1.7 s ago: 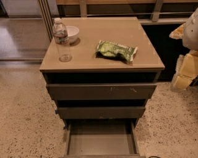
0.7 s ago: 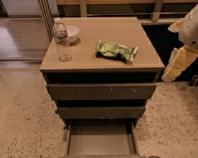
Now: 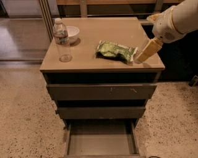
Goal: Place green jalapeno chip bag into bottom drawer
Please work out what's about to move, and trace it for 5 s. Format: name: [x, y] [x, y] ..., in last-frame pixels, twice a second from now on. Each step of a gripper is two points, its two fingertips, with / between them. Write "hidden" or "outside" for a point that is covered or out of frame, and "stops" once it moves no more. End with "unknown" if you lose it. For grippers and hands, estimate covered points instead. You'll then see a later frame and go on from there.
green jalapeno chip bag: [116, 51] [116, 51] [116, 51] [116, 51] [116, 51] [116, 51] [115, 51] [114, 53] [113, 60] [114, 69] [114, 79]
robot gripper: [136, 61]/[148, 19] [133, 61]/[143, 27] [130, 61]/[139, 36] [127, 59]/[133, 44] [122, 62]/[128, 47] [119, 63]/[126, 48] [120, 60]/[125, 51] [122, 59]/[124, 55] [126, 63]/[127, 59] [128, 74]/[130, 70] [130, 84]/[132, 80]

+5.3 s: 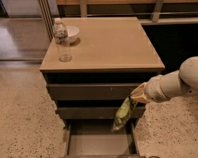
green jalapeno chip bag: [124, 113] [119, 119] [119, 124] [118, 128] [115, 134] [114, 137] [113, 139] [111, 140] [108, 139] [106, 139] [104, 141]
robot gripper: [130, 97]/[131, 94] [129, 109]/[130, 105] [127, 114]/[128, 111] [126, 118]/[127, 116] [123, 126]/[123, 123] [121, 129]/[122, 126] [119, 132]/[120, 129] [118, 133]/[118, 130] [115, 133]/[116, 130] [112, 132]/[113, 130] [110, 134]/[111, 132]

